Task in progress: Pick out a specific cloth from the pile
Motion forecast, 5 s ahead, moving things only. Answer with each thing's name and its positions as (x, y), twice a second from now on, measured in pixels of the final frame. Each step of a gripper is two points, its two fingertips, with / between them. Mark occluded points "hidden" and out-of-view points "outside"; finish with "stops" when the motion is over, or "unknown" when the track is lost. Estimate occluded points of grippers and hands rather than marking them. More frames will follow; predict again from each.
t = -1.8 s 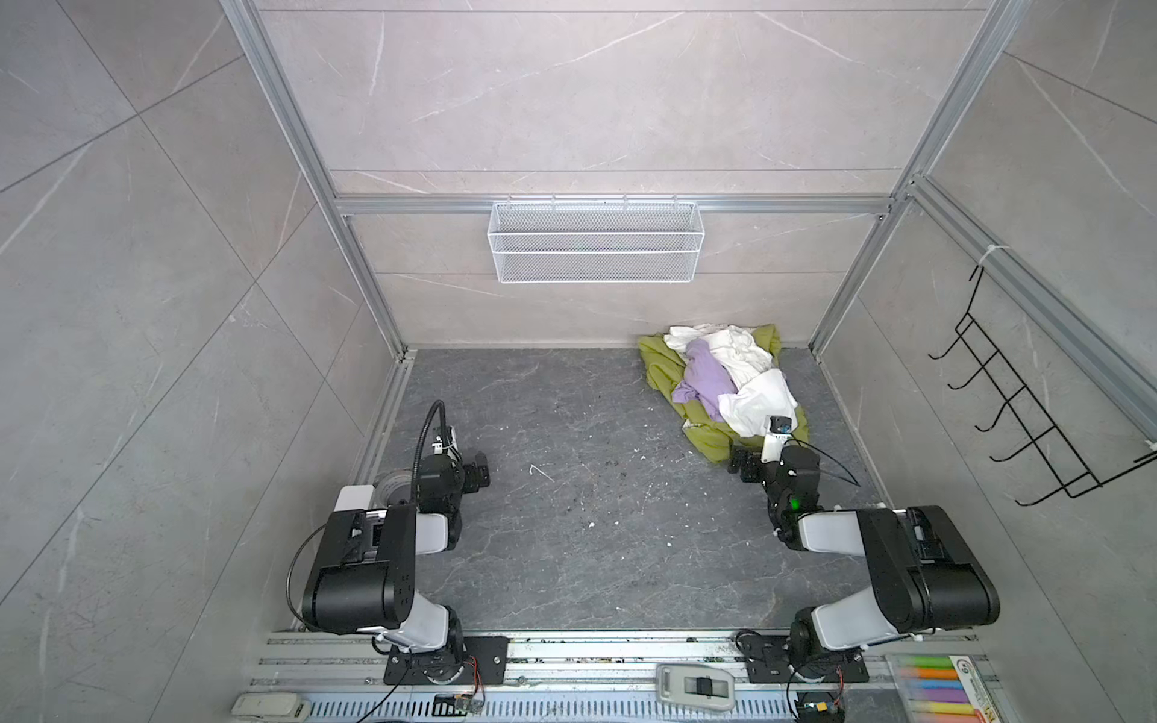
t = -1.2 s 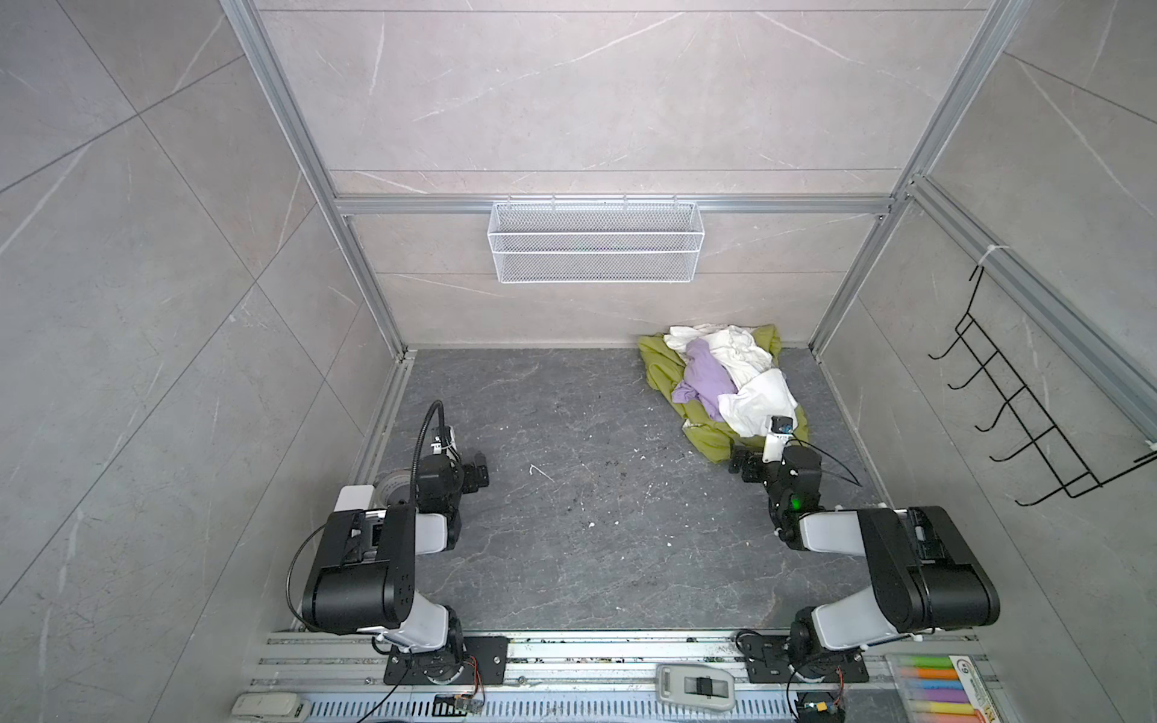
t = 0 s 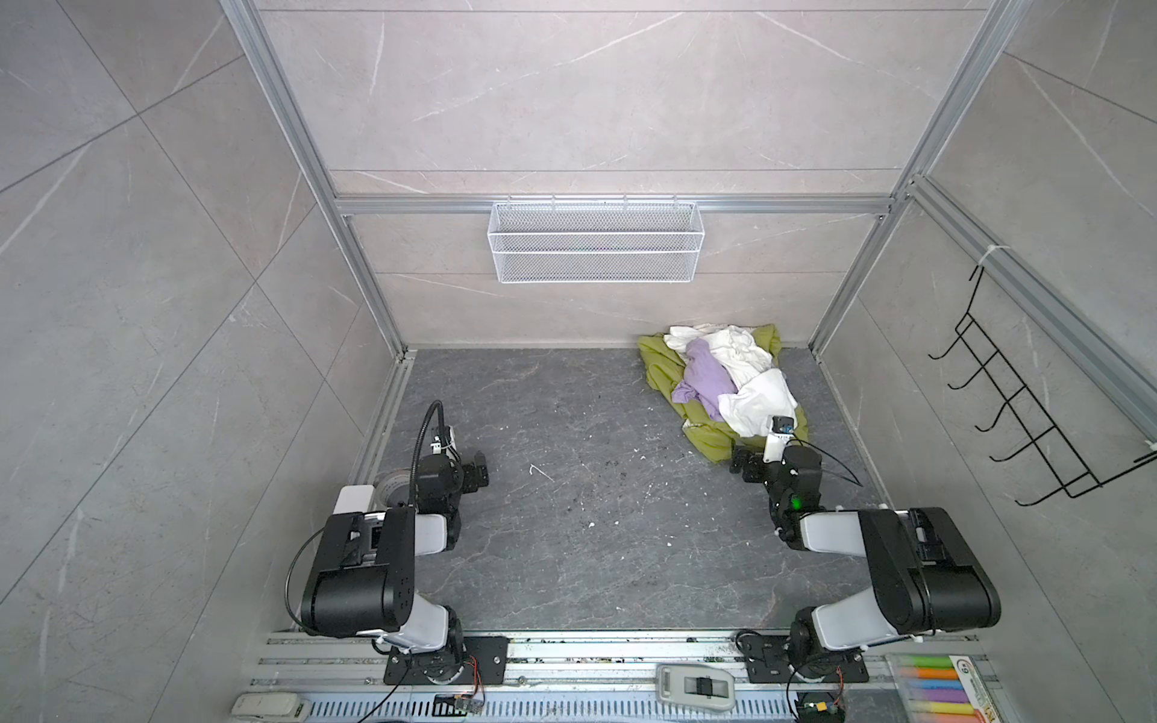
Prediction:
left gripper: (483, 455)/(437, 455) (479, 416)/(428, 418) (519, 401)/(478, 390) (574, 399)/(551, 384) (606, 398)/(591, 383) (615, 396)/(599, 381) stops
right gripper: (732, 448)/(779, 446) (752, 405)/(797, 403) (735, 382)/(769, 372) (714, 365)/(734, 350) (701, 354)/(714, 339) (695, 350)/(708, 336) (696, 351)/(707, 338) (698, 351)/(706, 339) stops

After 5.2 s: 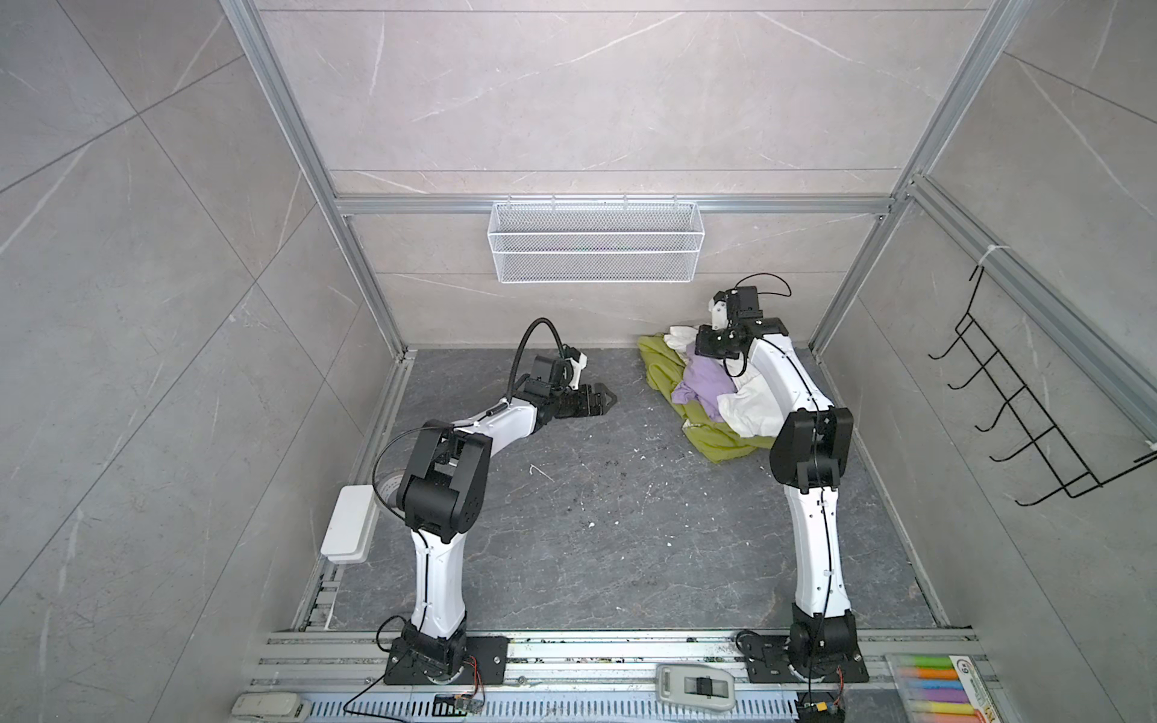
left gripper: (616, 399)/(600, 385) (616, 397)/(600, 382) (618, 401)/(602, 386) (620, 401)/(604, 387) (622, 401)/(607, 387) (629, 400)/(616, 386) (648, 398)/(638, 382) (664, 393)/(657, 380) (665, 391)/(660, 382) (666, 386)/(663, 381) (677, 375)/(675, 371)
right gripper: (696, 349)/(700, 345) (697, 349)/(701, 345) (701, 346)/(703, 342) (703, 342)/(705, 338) (705, 335)/(707, 331) (701, 328)/(703, 325) (698, 325)/(699, 322) (696, 326)/(698, 322) (697, 326)/(699, 323) (698, 326)/(700, 323) (710, 316)/(712, 312)

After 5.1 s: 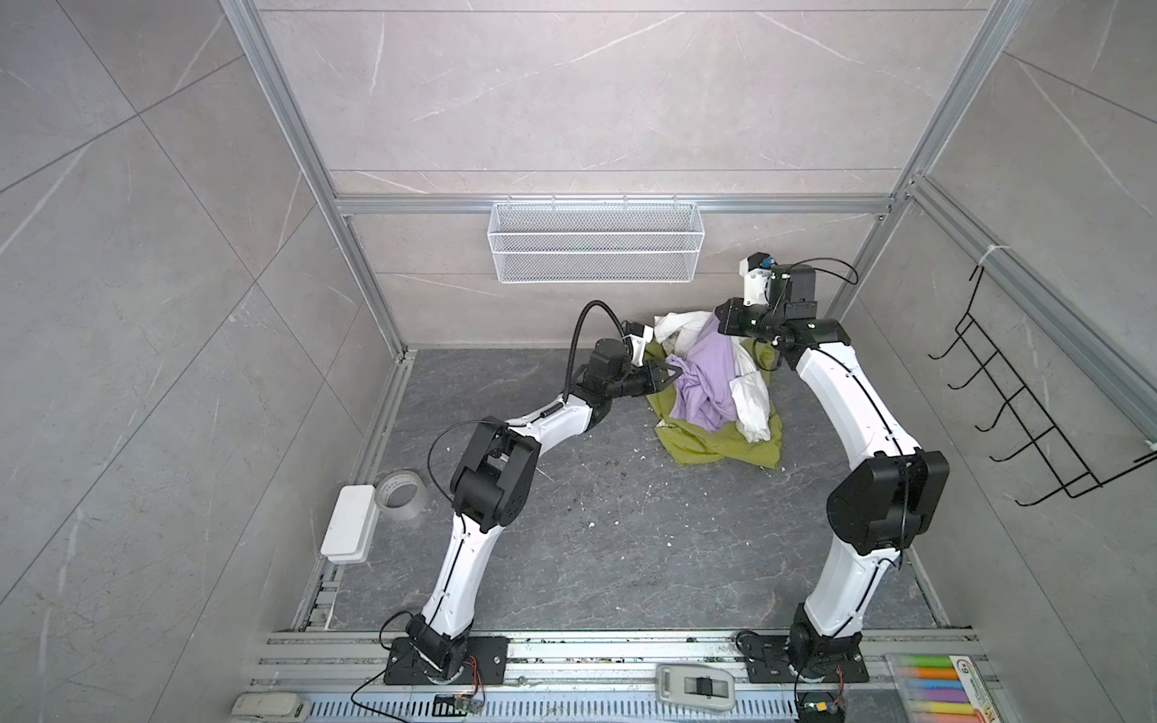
white cloth: (734, 376) (745, 374) (755, 376) stops
left gripper: (680, 372)/(678, 369) (694, 369)/(692, 365) (692, 363)/(691, 360) (692, 363)/(691, 360) (692, 363)/(691, 360) (693, 360)/(691, 357) (695, 355)/(693, 351) (698, 352)/(696, 349) (701, 351)/(699, 348) (704, 348)/(702, 344) (707, 343)/(705, 338)
right gripper: (714, 313)/(716, 309) (720, 316)/(721, 313) (715, 315)/(717, 311) (717, 309)/(719, 305) (716, 308)/(718, 304) (717, 303)/(719, 299) (716, 299)/(718, 296) (716, 293)/(718, 289) (715, 287)/(717, 283) (711, 280)/(713, 277) (707, 275)/(708, 271)

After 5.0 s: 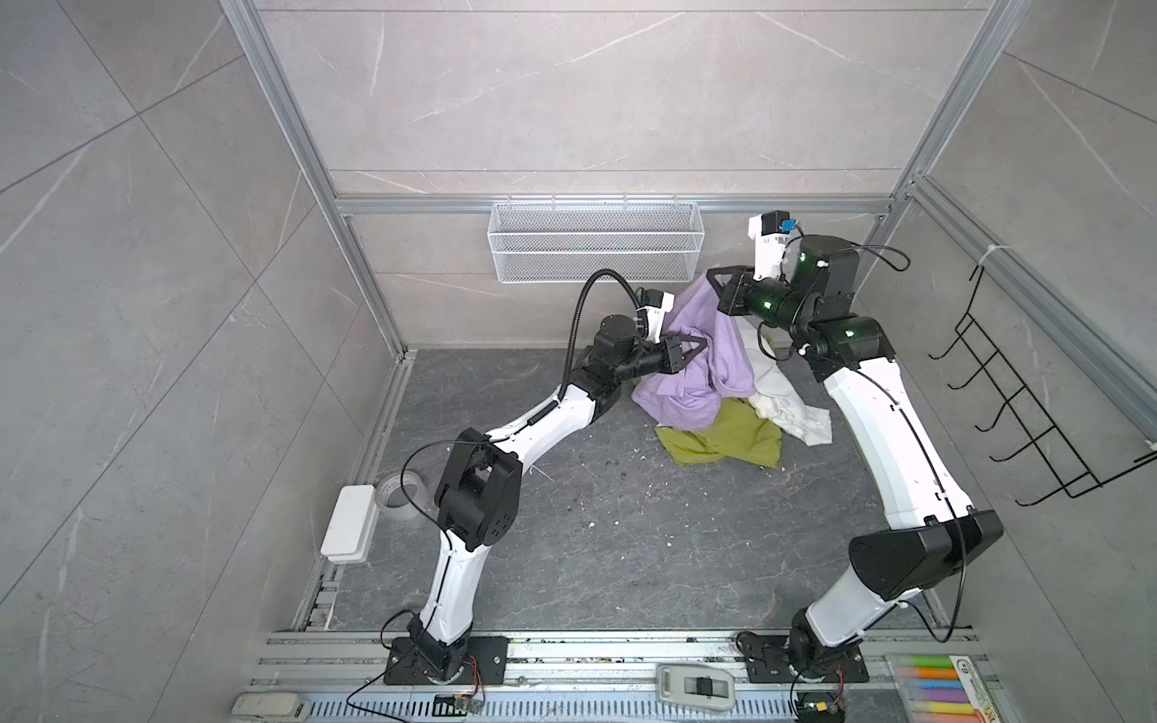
purple cloth: (698, 360) (700, 360) (700, 363) (695, 369) (687, 376) (678, 380) (662, 398) (633, 452) (615, 492) (609, 502) (607, 505)
left gripper: (707, 343)/(705, 338) (709, 342)/(707, 336) (707, 343)/(705, 338) (700, 346)/(698, 340) (691, 353)/(689, 346) (682, 356)/(680, 347) (665, 374)/(663, 365) (644, 414)/(640, 405) (615, 450)/(609, 441) (604, 459)/(599, 450) (603, 465)/(597, 455)
right gripper: (707, 275)/(709, 271) (703, 271)/(705, 268) (696, 271)/(698, 268) (685, 277)/(687, 274) (674, 284)/(676, 280) (662, 289)/(663, 286) (649, 304)/(651, 300) (620, 372)/(622, 369) (588, 432)/(589, 428) (578, 443)/(580, 439) (585, 447)/(587, 443)

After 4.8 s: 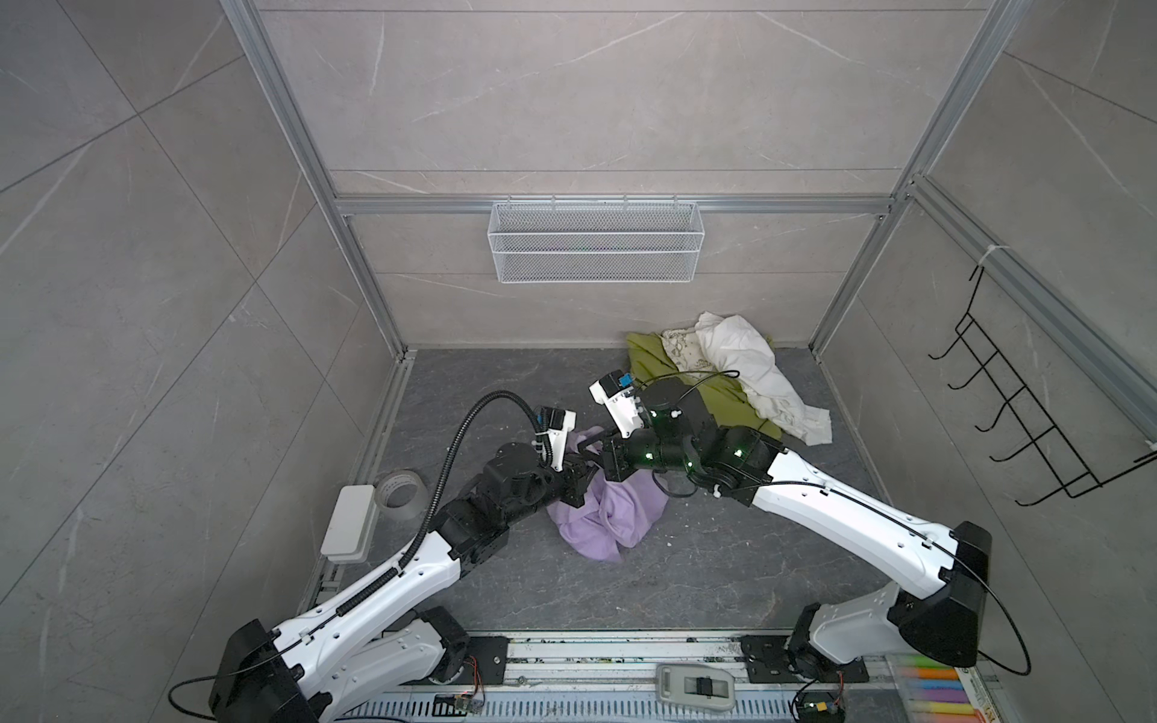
left gripper: (602, 463)/(597, 454) (604, 468)/(596, 459) (602, 474)/(595, 467) (601, 480)/(595, 473) (599, 485)/(593, 478) (596, 493)/(590, 486) (592, 500)/(586, 492) (588, 501)/(582, 493) (590, 491)/(560, 478) (556, 482)/(502, 472) (511, 469)/(456, 464)
right gripper: (578, 448)/(580, 445) (593, 447)/(595, 442) (605, 451)/(606, 445) (615, 454)/(616, 449) (621, 454)/(623, 449) (626, 457)/(628, 451) (633, 463)/(635, 458) (634, 465)/(638, 457) (629, 444)/(646, 430) (670, 452)/(706, 443) (698, 459)/(753, 454)

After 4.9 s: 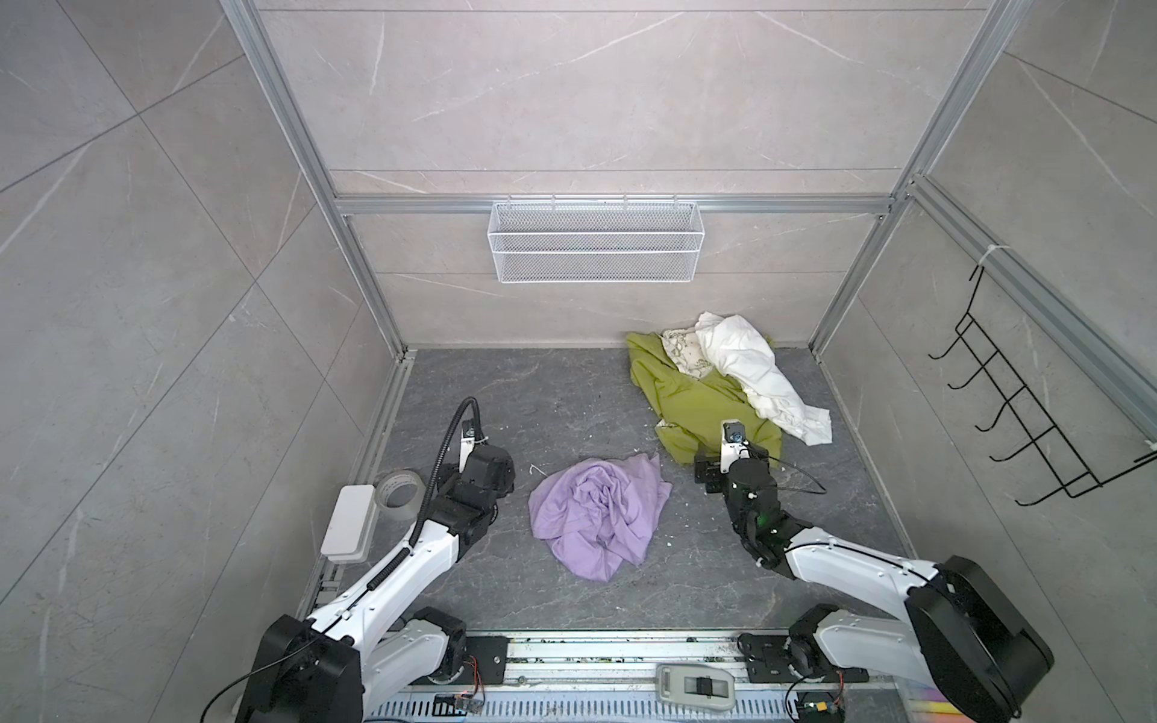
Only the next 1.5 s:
left gripper: (513, 470)/(457, 465) (497, 462)/(444, 460) (482, 452)/(434, 453) (481, 450)/(434, 452)
right gripper: (696, 459)/(750, 454) (714, 459)/(774, 457) (735, 445)/(789, 449) (736, 441)/(788, 446)

